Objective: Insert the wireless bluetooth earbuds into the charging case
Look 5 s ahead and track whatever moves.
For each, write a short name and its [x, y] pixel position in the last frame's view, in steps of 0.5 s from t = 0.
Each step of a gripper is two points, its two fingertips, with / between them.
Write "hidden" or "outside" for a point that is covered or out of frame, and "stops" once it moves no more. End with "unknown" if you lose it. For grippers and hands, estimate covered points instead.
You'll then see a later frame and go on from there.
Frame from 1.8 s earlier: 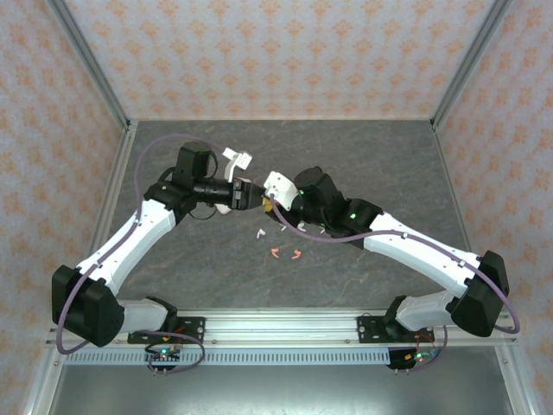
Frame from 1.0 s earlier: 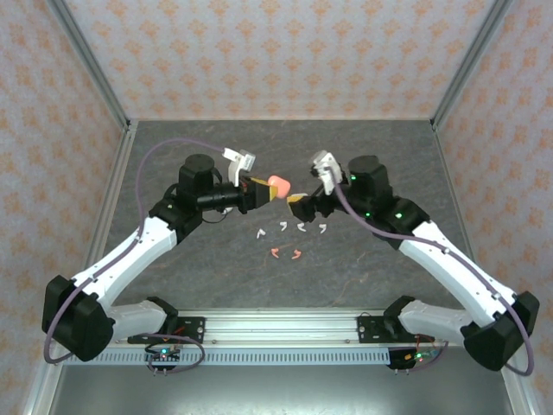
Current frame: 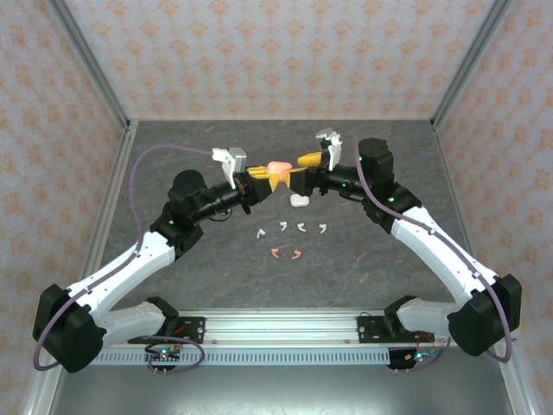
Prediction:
pink charging case: [279, 171] [279, 171] [279, 171] [263, 186] [246, 200] [241, 203] stops
robot's left gripper: [275, 173]/[277, 176] [273, 171]/[276, 174] [275, 175]/[278, 178] [262, 186]/[266, 189] [242, 206]/[245, 208] [238, 208]/[242, 210] stops
robot's right gripper: [285, 173]/[299, 161] [284, 165]/[297, 154] [285, 160]/[299, 150] [299, 177]/[314, 170] [281, 232]/[294, 227] [279, 246]/[291, 242] [264, 247]/[271, 244] [267, 252]/[273, 249] [277, 254]/[283, 251] [281, 257]/[287, 253] [282, 253]/[286, 250]

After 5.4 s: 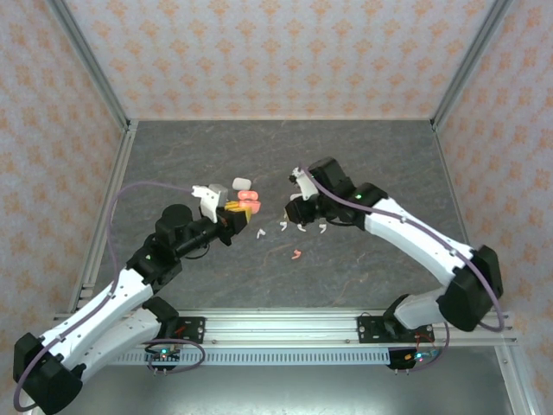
pink charging case: [249, 202] [270, 183] [260, 189] [250, 194] [244, 197] stops
pink earbud: [286, 217] [287, 231] hidden hidden hidden hidden hidden hidden hidden [299, 220] [299, 220]
robot's left gripper: [246, 206]/[249, 208] [265, 187]/[268, 190] [264, 187]/[267, 190] [245, 199]/[249, 202] stops
robot's right gripper: [288, 212]/[293, 209] [287, 175]/[292, 172] [289, 178]/[296, 173] [289, 197]/[297, 194] [279, 202]/[290, 198] [277, 208]/[286, 203] [284, 210]/[291, 206] [289, 212]/[295, 209] [294, 212]/[301, 208] [290, 215]/[297, 210] [292, 217]/[298, 213]

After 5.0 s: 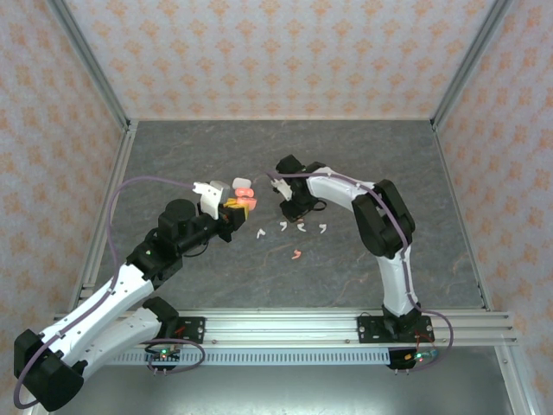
pink charging case: [245, 200] [245, 200] [245, 200] [245, 200] [245, 200] [245, 200] [245, 200] [245, 200] [245, 200] [254, 202] [269, 198]
pink earbud: [299, 220] hidden [299, 220] hidden hidden hidden [296, 218] [296, 220] [298, 224] hidden [291, 177]
robot's left gripper: [242, 203]/[246, 205] [242, 203]/[246, 205] [242, 203]/[246, 205] [243, 203]/[247, 205] [243, 203]/[247, 205] [243, 203]/[247, 205] [242, 203]/[246, 205] [242, 203]/[246, 205] [242, 203]/[246, 206] [250, 206]/[254, 208] [266, 203]/[269, 206]
robot's right gripper: [292, 217]/[298, 213] [294, 221]/[301, 216] [293, 219]/[301, 213] [296, 225]/[303, 220] [292, 230]/[298, 226] [293, 214]/[299, 210] [288, 215]/[295, 211] [291, 218]/[296, 214] [295, 220]/[298, 217] [301, 199]/[305, 197] [293, 171]/[297, 169]

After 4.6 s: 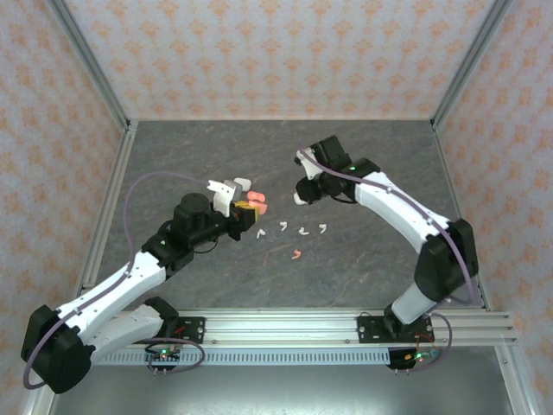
pink charging case: [257, 203] [272, 197] [278, 195] [278, 194] [276, 193] [275, 192] [272, 191] [260, 187] [257, 187] stops
pink earbud: hidden [291, 177] [276, 188] [276, 190] [273, 192] hidden [266, 190] [255, 189] [253, 190] stops
robot's left gripper: [254, 206]/[257, 209] [268, 201]/[271, 203] [275, 198]/[278, 200] [275, 197]/[277, 200] [274, 196]/[276, 199] [273, 196]/[276, 198] [271, 193]/[274, 196] [255, 192]/[259, 197] stops
robot's right gripper: [301, 191]/[305, 189] [292, 170]/[296, 168] [276, 177]/[280, 175] [275, 180]/[279, 179] [273, 183]/[277, 181] [269, 188]/[275, 185] [283, 171]/[300, 164] [306, 200]/[323, 201] [295, 244]/[311, 244] [286, 252]/[302, 248] [293, 255]/[306, 252]

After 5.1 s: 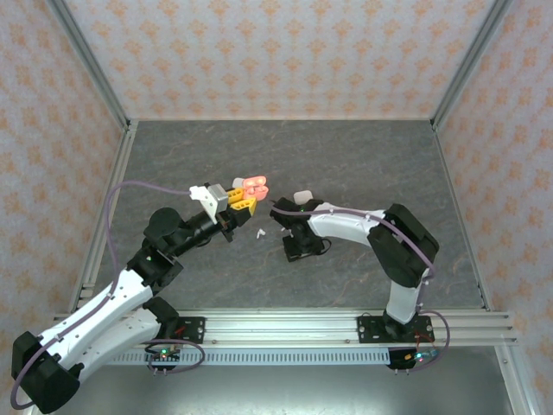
pink charging case: [255, 188] [254, 188] [252, 188] [252, 188] [254, 189] [267, 185] [274, 183] stops
pink earbud: [251, 191] [249, 191] [248, 191] [248, 191] [250, 191] [262, 186] [269, 184] stops
robot's left gripper: [251, 193]/[255, 198] [251, 195]/[255, 199] [248, 193]/[251, 198] [248, 194]/[251, 198] [249, 194]/[252, 198] [261, 188]/[264, 192] [271, 186]/[274, 190] stops
robot's right gripper: [295, 257]/[308, 253] [298, 256]/[310, 253] [293, 251]/[305, 247] [296, 251]/[303, 249] [296, 238]/[302, 236] [298, 178]/[305, 176] [286, 164]/[293, 162] [277, 171]/[284, 169] [281, 175]/[288, 172] [279, 179]/[286, 176] [279, 180]/[295, 175]

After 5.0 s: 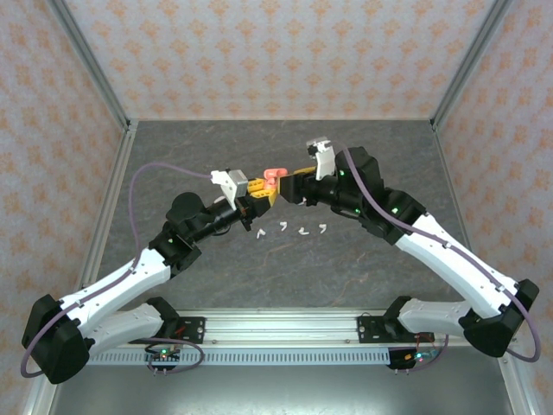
pink charging case: [276, 181] [275, 180] [276, 182] [277, 184] [279, 177] [275, 192] [278, 197] [282, 199] stops
robot's left gripper: [272, 185]/[275, 189] [272, 184]/[275, 188] [274, 185]/[277, 189] [275, 185]/[278, 189] [274, 178]/[278, 180] [272, 188]/[276, 189] [278, 199]/[282, 199] [271, 198]/[283, 196] [239, 175]/[256, 173] [187, 189]/[212, 180] [181, 194]/[206, 185]
robot's right gripper: [280, 180]/[295, 174] [276, 176]/[297, 170] [266, 179]/[282, 172] [275, 183]/[291, 172] [307, 168]/[339, 165] [320, 177]/[355, 175] [322, 180]/[356, 178] [320, 181]/[354, 179] [297, 183]/[329, 176] [254, 194]/[278, 178] [238, 191]/[256, 174]

